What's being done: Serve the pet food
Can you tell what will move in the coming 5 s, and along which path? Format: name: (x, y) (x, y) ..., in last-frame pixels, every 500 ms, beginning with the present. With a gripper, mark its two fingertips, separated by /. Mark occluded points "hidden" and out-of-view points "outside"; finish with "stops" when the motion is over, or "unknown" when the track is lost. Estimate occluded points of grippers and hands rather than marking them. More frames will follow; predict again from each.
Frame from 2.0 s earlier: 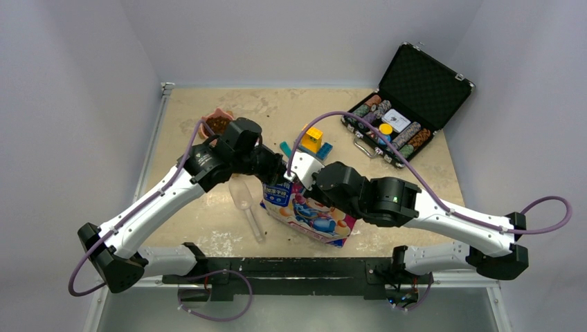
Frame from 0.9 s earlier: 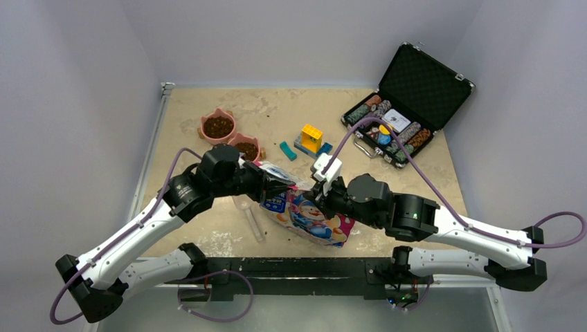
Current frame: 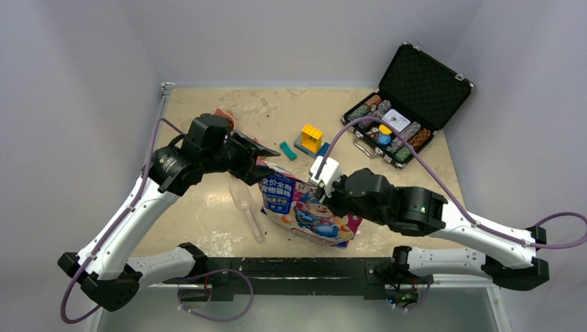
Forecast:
robot's left gripper: (273, 171)/(278, 154) (278, 179)/(284, 167) (283, 174)/(283, 174) (282, 171)/(282, 171) (279, 174)/(281, 167) (280, 180)/(285, 163) (298, 187)/(303, 173) (304, 177)/(304, 177) (288, 182)/(291, 173) (285, 175)/(285, 175) (283, 178)/(283, 178)
robot's right gripper: (316, 196)/(320, 190) (303, 188)/(308, 180) (301, 179)/(301, 179) (304, 181)/(304, 181) (309, 192)/(314, 181) (306, 199)/(313, 182) (318, 197)/(329, 178) (309, 192)/(313, 184) (310, 186)/(310, 186) (308, 187)/(308, 187) (288, 183)/(290, 177)

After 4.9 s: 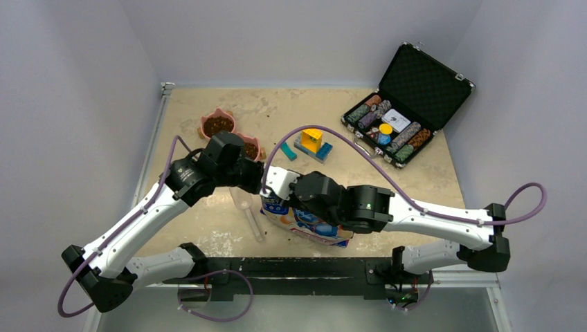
robot's left gripper: (283, 178)/(283, 178) (282, 180)/(282, 180) (272, 180)/(273, 176) (270, 186)/(273, 173) (275, 184)/(279, 167) (273, 178)/(273, 177) (269, 168)/(269, 168) (267, 171)/(267, 171) (268, 171)/(268, 171) (262, 171)/(264, 161) (263, 168)/(263, 165)
robot's right gripper: (289, 186)/(292, 179) (288, 184)/(288, 184) (296, 189)/(298, 185) (310, 195)/(315, 182) (298, 196)/(303, 182) (313, 194)/(315, 186) (321, 184)/(321, 184) (321, 188)/(321, 188) (328, 191)/(328, 191) (321, 195)/(325, 187) (284, 187)/(287, 179)

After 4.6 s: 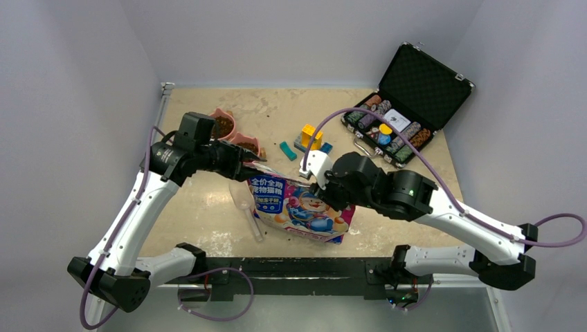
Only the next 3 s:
robot's left gripper: (262, 171)/(265, 160) (263, 168)/(263, 166) (265, 168)/(265, 168) (268, 171)/(268, 171) (268, 170)/(268, 170) (257, 166)/(259, 156) (250, 172)/(254, 153)
robot's right gripper: (319, 195)/(324, 186) (283, 185)/(286, 178) (291, 179)/(291, 179) (307, 186)/(307, 186) (324, 189)/(324, 189) (338, 199)/(343, 190) (338, 202)/(349, 181)

